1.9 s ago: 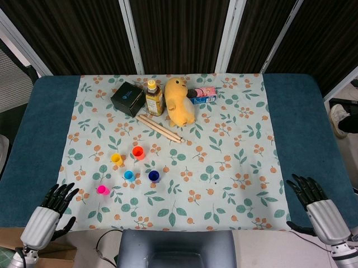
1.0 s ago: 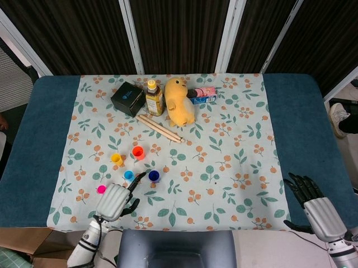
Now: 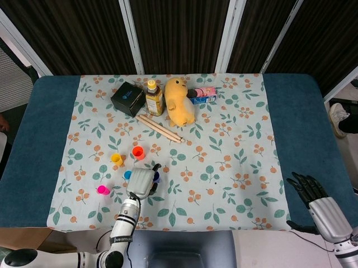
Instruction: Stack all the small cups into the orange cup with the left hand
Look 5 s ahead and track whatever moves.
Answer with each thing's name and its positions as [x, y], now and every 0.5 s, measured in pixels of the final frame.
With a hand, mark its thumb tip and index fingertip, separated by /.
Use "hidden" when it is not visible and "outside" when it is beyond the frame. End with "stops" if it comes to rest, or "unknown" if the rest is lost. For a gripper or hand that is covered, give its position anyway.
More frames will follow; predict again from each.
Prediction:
dark blue cup: [154, 177] [153, 176] [154, 175] [141, 149] [137, 147] [138, 151] stops
yellow cup: [117, 159] [117, 159] [117, 159] hidden hidden hidden [117, 159] [117, 159] [117, 159] [116, 159] [124, 150]
left robot hand: [156, 183]/[161, 166] [155, 181]/[157, 169] [155, 179]/[158, 167] [143, 153]/[145, 141] [138, 151]/[140, 140] [139, 153]/[141, 134] [129, 157]/[130, 132] [116, 163]/[118, 139] [116, 164]/[118, 149] [116, 163]/[118, 152] [124, 155]/[125, 144]
right robot hand: [287, 221]/[287, 179] [287, 221]/[288, 179] [287, 222]/[287, 179] [289, 219]/[291, 177] [290, 218]/[292, 176] [291, 218]/[293, 175] [290, 218]/[292, 175] stops

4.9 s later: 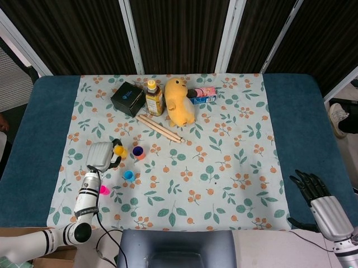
yellow cup: [120, 151] [138, 146] [138, 149] stops
light blue cup: [129, 176] [129, 176] [129, 176] [129, 176] [129, 176] [129, 176] [129, 176] [130, 177] [130, 171] [136, 152] [138, 148]
left robot hand: [120, 156]/[121, 145] [142, 151]/[139, 140] [140, 155]/[140, 134] [140, 160]/[142, 132] [130, 180]/[136, 153] [124, 184]/[129, 165] [126, 182]/[129, 169] [128, 181]/[130, 171] [128, 175]/[129, 165] [136, 157]/[135, 146] [137, 153]/[136, 142]
right robot hand: [288, 218]/[289, 176] [291, 218]/[293, 175] [292, 217]/[295, 175] [292, 218]/[296, 175] [290, 220]/[292, 177] [289, 220]/[291, 177] [288, 219]/[291, 176] [288, 218]/[290, 176] [289, 218]/[291, 176] [290, 217]/[293, 174] [293, 215]/[296, 173]

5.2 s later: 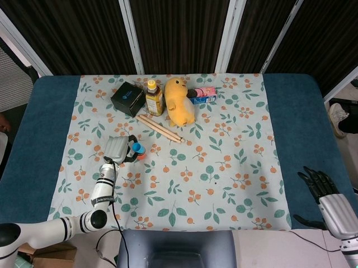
pink cup: hidden hidden [103, 190] [103, 190] [103, 190] [103, 190] [103, 190] [105, 187] [124, 155] [134, 146] [136, 151]
left robot hand: [137, 153]/[136, 142] [135, 156]/[137, 137] [131, 167]/[134, 140] [107, 194]/[111, 165] [103, 198]/[107, 176] [104, 197]/[108, 182] [105, 196]/[108, 185] [107, 191]/[108, 182] [127, 159]/[128, 150] [137, 150]/[137, 142] [138, 155]/[139, 144]
right robot hand: [294, 215]/[298, 173] [293, 216]/[296, 174] [291, 219]/[292, 176] [287, 222]/[287, 179] [287, 222]/[287, 179] [287, 221]/[287, 179] [286, 221]/[287, 179] [286, 221]/[287, 179] [287, 219]/[288, 176] [290, 216]/[293, 173] [291, 216]/[293, 173]

